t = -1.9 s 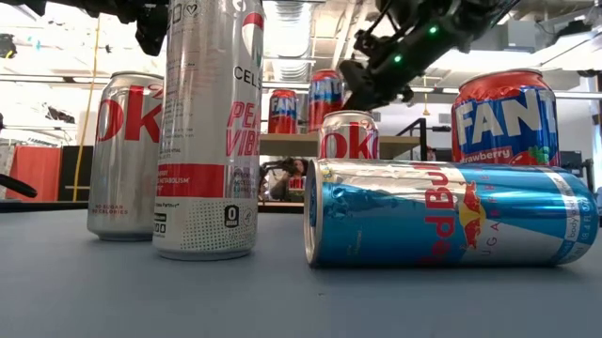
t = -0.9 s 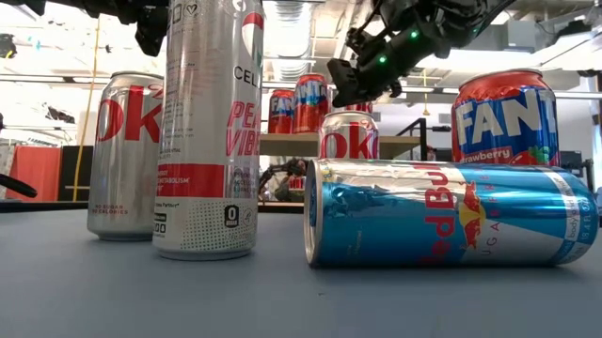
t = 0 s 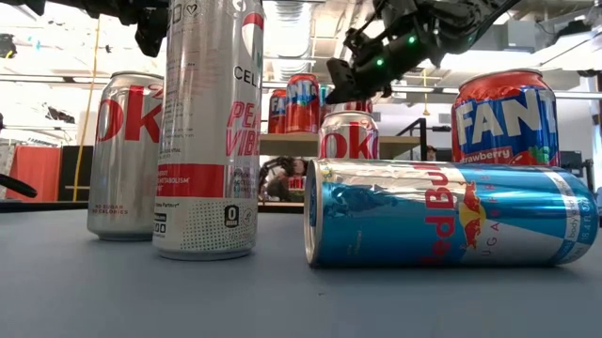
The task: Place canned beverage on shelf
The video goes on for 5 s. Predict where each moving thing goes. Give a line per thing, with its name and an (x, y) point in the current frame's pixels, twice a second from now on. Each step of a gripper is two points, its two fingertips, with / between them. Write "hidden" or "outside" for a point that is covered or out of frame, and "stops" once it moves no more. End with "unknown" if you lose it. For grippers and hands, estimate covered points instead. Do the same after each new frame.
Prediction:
red and blue Fanta can: (302, 103) (302, 103) (297, 104) (294, 104) (293, 104) stops
robot's right gripper: (327, 100)/(327, 100) (323, 99)/(323, 99) (319, 109)/(319, 109) (319, 102)/(319, 102) (314, 98)/(314, 98) (315, 97)/(315, 97) (309, 100)/(309, 100) (309, 107)/(309, 107) (310, 109)/(310, 109) (307, 102)/(307, 102) (308, 102)/(308, 102)

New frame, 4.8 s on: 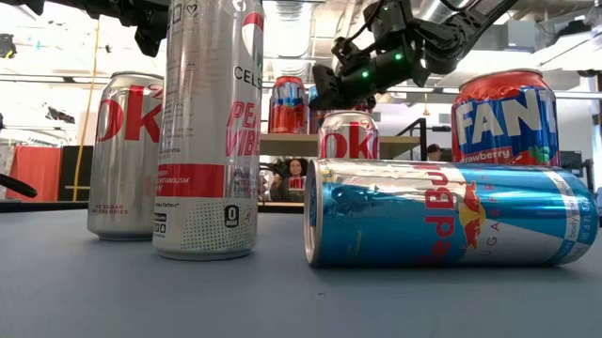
red and blue Fanta can: (288, 105) (288, 105) (288, 105) (288, 105) (288, 105) (288, 105) (283, 106) (276, 106) (274, 106) stops
robot's left gripper: (203, 26)/(201, 9) (203, 26)/(200, 9) (203, 26)/(200, 10) (203, 26)/(201, 9) (203, 25)/(201, 9) (203, 25)/(201, 9) (203, 26)/(200, 9) (203, 26)/(200, 10) (207, 33)/(207, 18) (213, 32)/(212, 17) (214, 26)/(213, 10)
robot's right gripper: (311, 106)/(311, 106) (307, 103)/(307, 103) (307, 101)/(307, 101) (314, 111)/(314, 111) (306, 103)/(306, 103) (306, 103)/(306, 103) (290, 117)/(290, 117) (284, 98)/(284, 98) (281, 91)/(281, 91) (280, 87)/(280, 87) (258, 92)/(258, 92)

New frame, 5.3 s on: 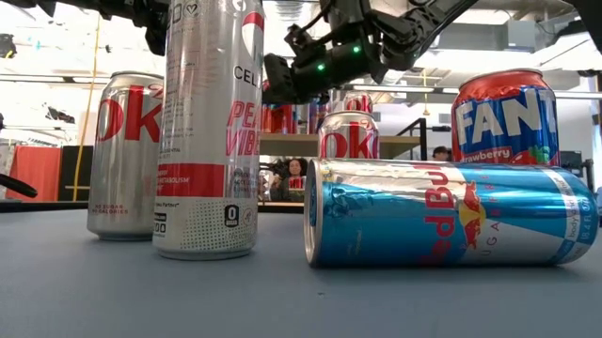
robot's right gripper: (261, 98)/(261, 98) (266, 102)/(266, 102) (275, 107)/(275, 107) (282, 111)/(282, 111) (272, 100)/(272, 100) (274, 102)/(274, 102) (271, 101)/(271, 101) (267, 110)/(267, 110) (275, 115)/(275, 115) (286, 116)/(286, 116) (273, 112)/(273, 112)

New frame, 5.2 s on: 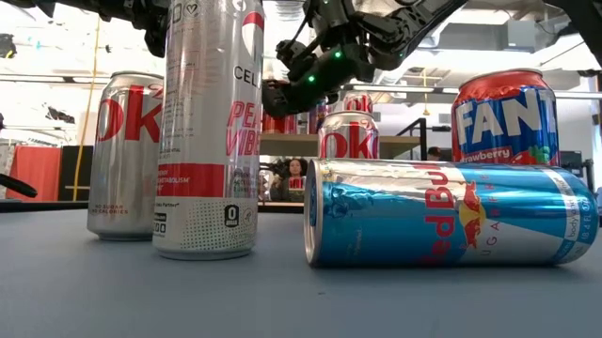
robot's left gripper: (213, 29)/(212, 14) (213, 29)/(212, 14) (213, 29)/(212, 14) (212, 32)/(211, 17) (222, 44)/(222, 28) (223, 41)/(223, 24) (228, 35)/(227, 20) (239, 68)/(242, 60) (242, 68)/(244, 59) (245, 64)/(242, 49) outside
robot's right gripper: (273, 112)/(273, 112) (279, 114)/(279, 114) (281, 116)/(281, 116) (316, 58)/(316, 58) (422, 9)/(422, 9) (439, 20)/(439, 20) stops

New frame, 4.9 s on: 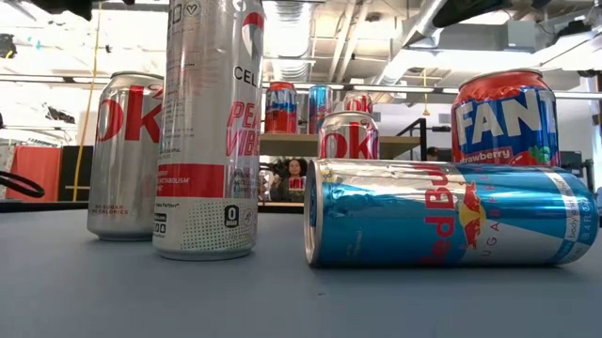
robot's left gripper: outside outside outside outside outside (248, 6)/outside outside outside outside/(279, 3) outside outside
robot's right gripper: (436, 22)/(436, 22) (437, 23)/(437, 23) (436, 23)/(436, 23) (436, 23)/(436, 23) (436, 23)/(436, 23) (437, 30)/(437, 30) (438, 36)/(438, 36) (439, 38)/(439, 38) (432, 32)/(432, 32) outside outside

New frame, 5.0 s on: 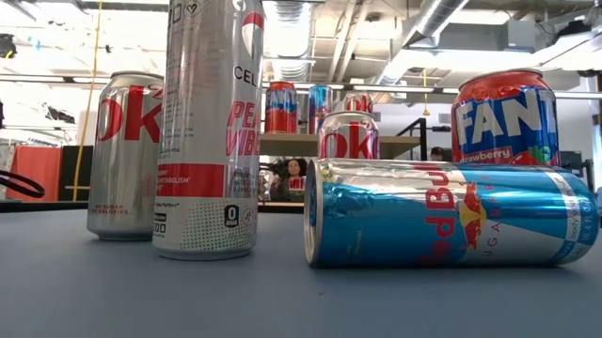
robot's left gripper: outside outside outside (283, 34)/(274, 34) (280, 77)/(274, 78) (272, 87)/(268, 88) (271, 85)/(266, 87) (269, 84)/(264, 85) (272, 85)/(266, 85) (278, 32)/(270, 20) outside
robot's right gripper: outside outside outside (388, 3)/(388, 3) outside outside outside outside outside outside outside

